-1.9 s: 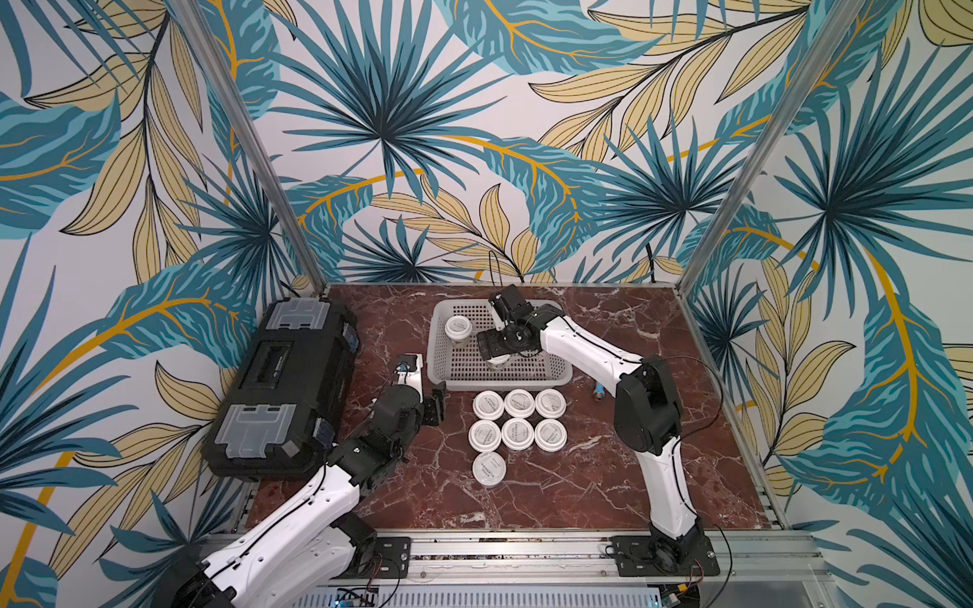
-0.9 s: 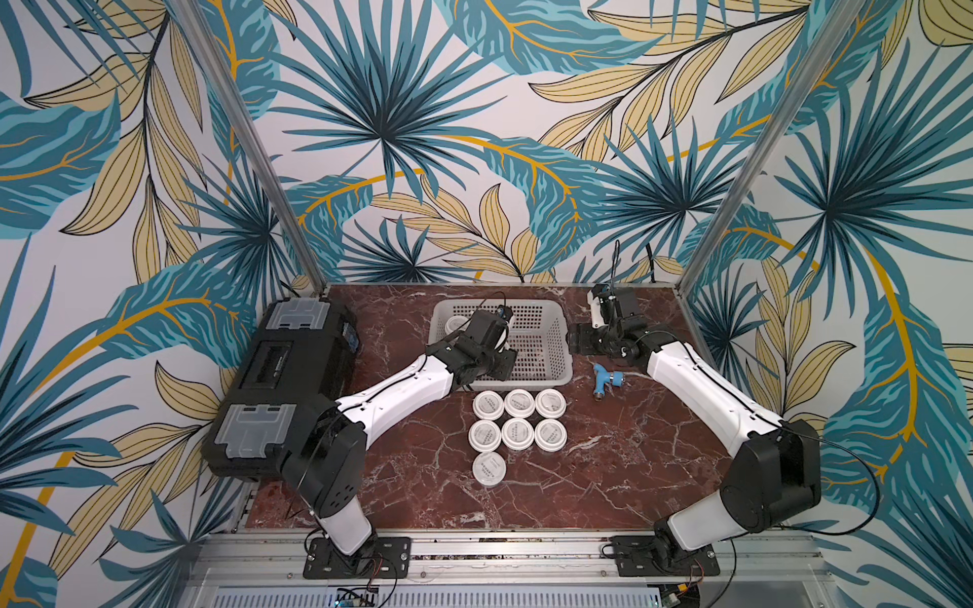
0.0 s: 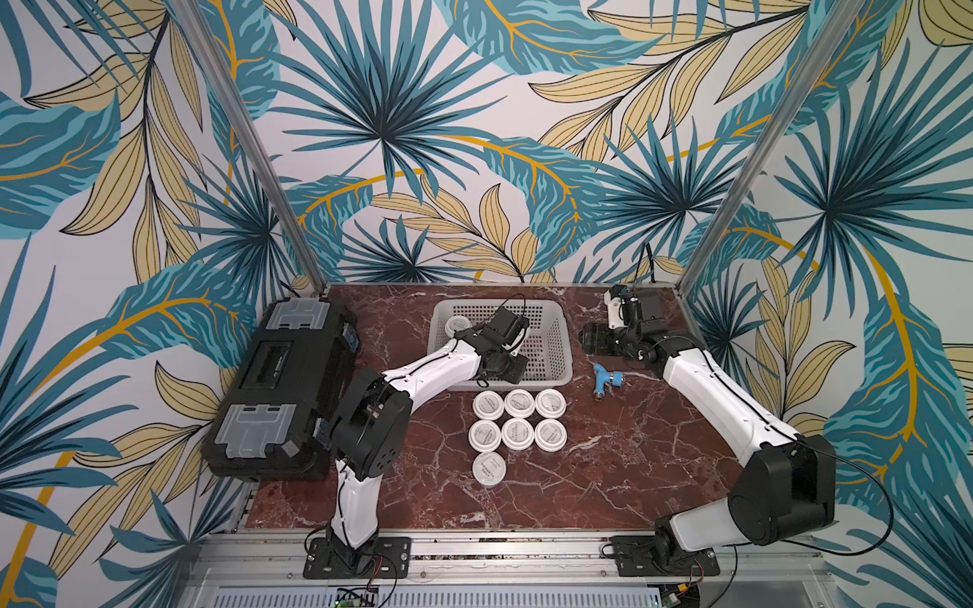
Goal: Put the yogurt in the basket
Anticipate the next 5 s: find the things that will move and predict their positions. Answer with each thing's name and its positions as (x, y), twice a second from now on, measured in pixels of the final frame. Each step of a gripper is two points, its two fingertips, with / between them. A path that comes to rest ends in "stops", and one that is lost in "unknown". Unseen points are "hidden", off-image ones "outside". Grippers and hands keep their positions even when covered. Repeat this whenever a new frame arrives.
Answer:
robot's left gripper: (511, 368)/(523, 373) (513, 367)/(524, 372) (511, 363)/(523, 368) (505, 367)/(517, 371) (506, 360)/(518, 364) (505, 358)/(520, 363) (504, 367)/(519, 373) (493, 371)/(509, 377) (494, 363)/(511, 369) (493, 359)/(509, 364) (492, 355)/(508, 360)

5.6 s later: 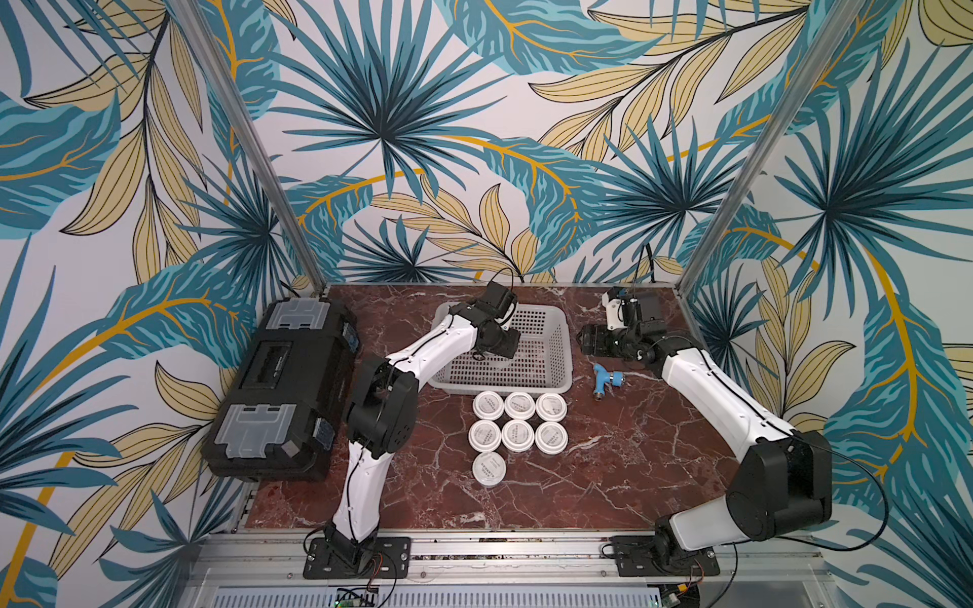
robot's left gripper: (499, 344)/(517, 350) (496, 323)/(516, 329) (419, 330)/(441, 329) (411, 340)/(431, 337) (419, 350)/(437, 346) (423, 351)/(441, 348) (427, 352)/(446, 349) stops
robot's right gripper: (577, 338)/(607, 340) (570, 340)/(598, 341) (520, 344)/(544, 342) (499, 348)/(517, 346) (495, 346)/(510, 344) (494, 344)/(507, 343) (493, 344)/(505, 344) (492, 344)/(504, 344) (491, 344)/(503, 344) (492, 346)/(507, 346) (489, 336)/(507, 336)

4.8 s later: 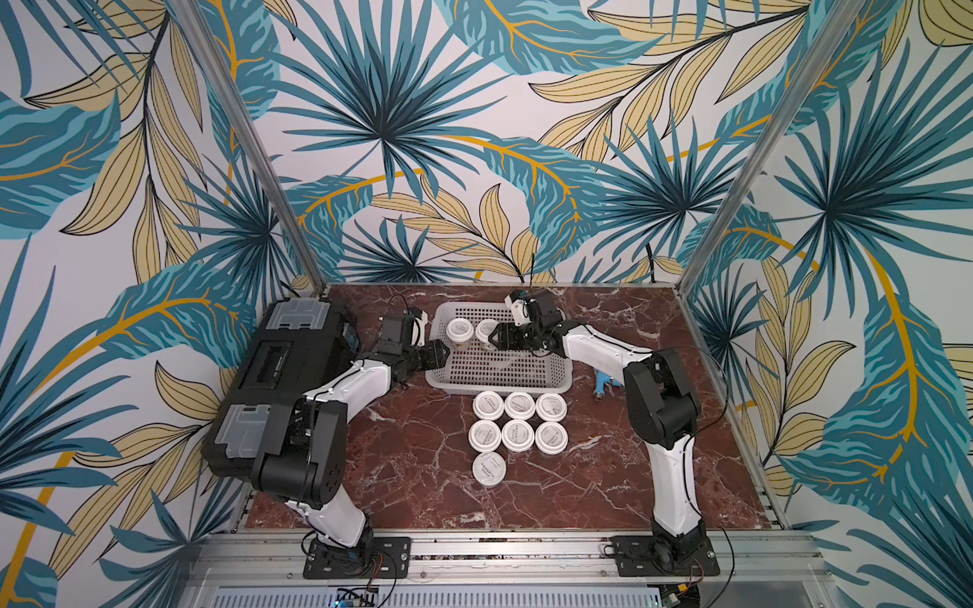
robot's left gripper: (431, 354)/(450, 351) (431, 354)/(449, 351) (431, 354)/(450, 351) (426, 345)/(448, 344) (446, 350)/(475, 357) (468, 404)/(498, 419) (474, 429)/(504, 444) (469, 428)/(500, 443) (465, 428)/(495, 442) (432, 422)/(464, 429) (421, 413)/(452, 417)
robot's right gripper: (488, 338)/(506, 338) (487, 331)/(505, 331) (483, 326)/(501, 327) (490, 326)/(511, 326) (539, 326)/(571, 321) (569, 378)/(604, 372) (570, 383)/(604, 377) (562, 408)/(593, 402) (556, 441)/(587, 431) (545, 451)/(576, 437) (542, 451)/(574, 436)

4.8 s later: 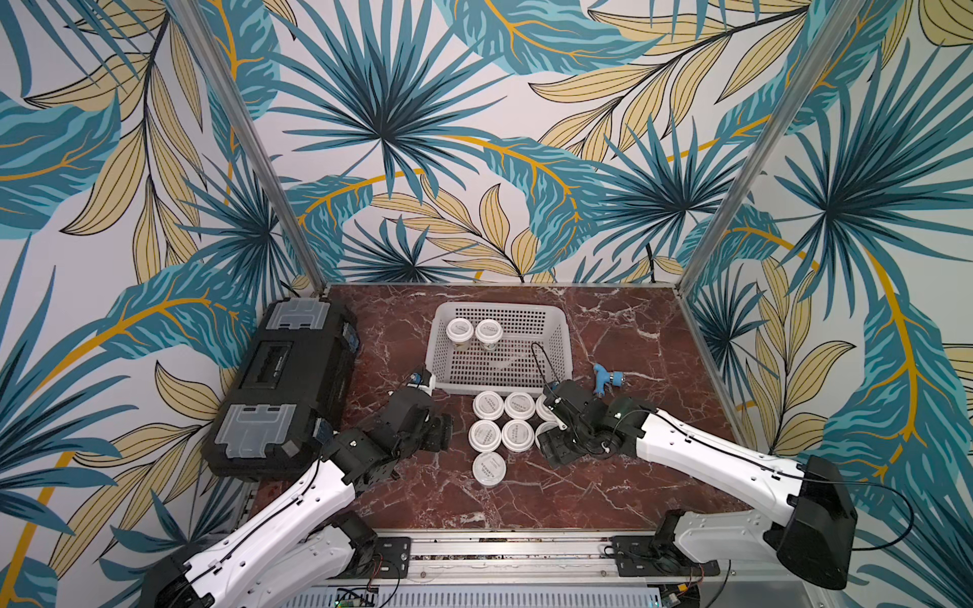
white yogurt cup: (550, 438) (550, 438) hidden hidden hidden (562, 458) (562, 457) (561, 455) (561, 454) (561, 454) (562, 445)

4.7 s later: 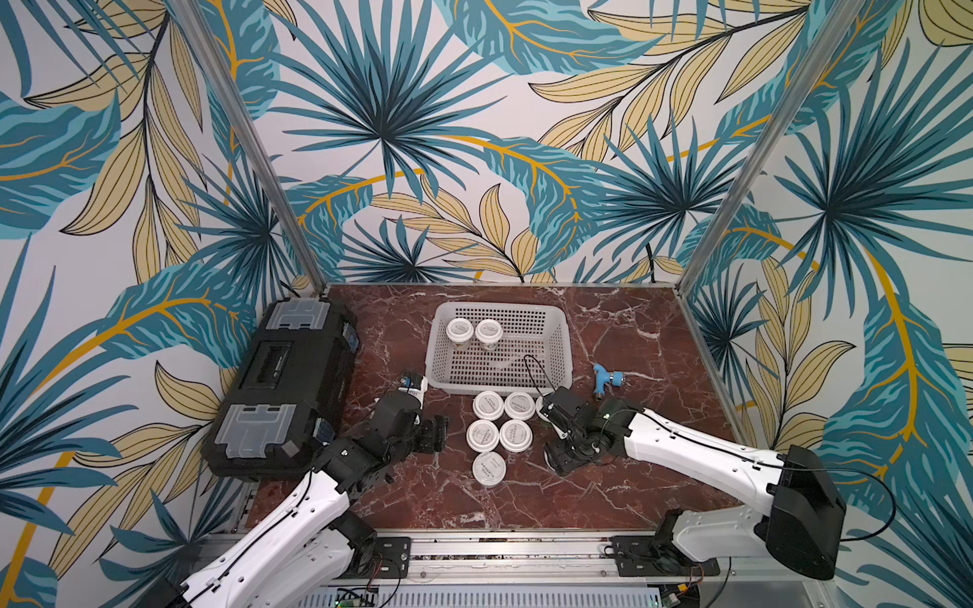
white yogurt cup: (561, 453) (562, 441) (553, 394) (538, 349) (528, 336) (521, 332) stops
robot's left gripper: (418, 418)/(449, 421) (419, 412)/(449, 415) (422, 395)/(452, 399) stops
robot's right gripper: (552, 462)/(577, 449) (555, 446)/(579, 433) (544, 399)/(570, 386) (524, 351)/(549, 342) (507, 339)/(530, 332) stops

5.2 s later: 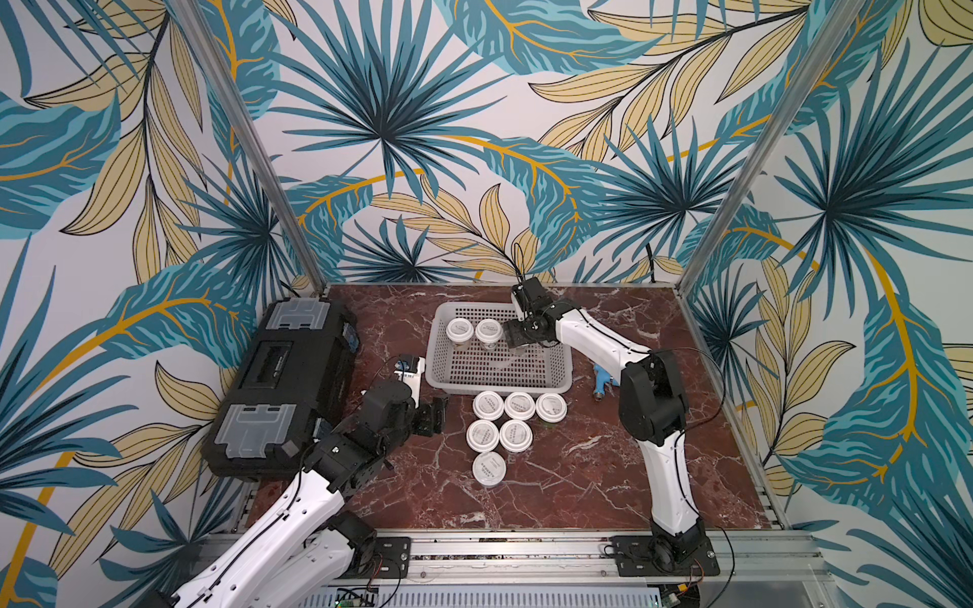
robot's left gripper: (418, 393)/(449, 398) (418, 393)/(448, 398) (418, 394)/(449, 399) (418, 394)/(449, 399) (418, 394)/(449, 399) (419, 394)/(449, 399) (419, 394)/(449, 399) (428, 369)/(460, 374) (412, 344)/(447, 343) (398, 352)/(438, 350) (395, 352)/(435, 351)
robot's right gripper: (508, 337)/(534, 331) (518, 338)/(544, 332) (521, 353)/(540, 347) (518, 357)/(537, 351) (514, 358)/(533, 352) (511, 358)/(529, 352) (509, 356)/(532, 349) (529, 349)/(556, 340) (561, 406)/(591, 397) (555, 422)/(585, 412) (545, 417)/(575, 407)

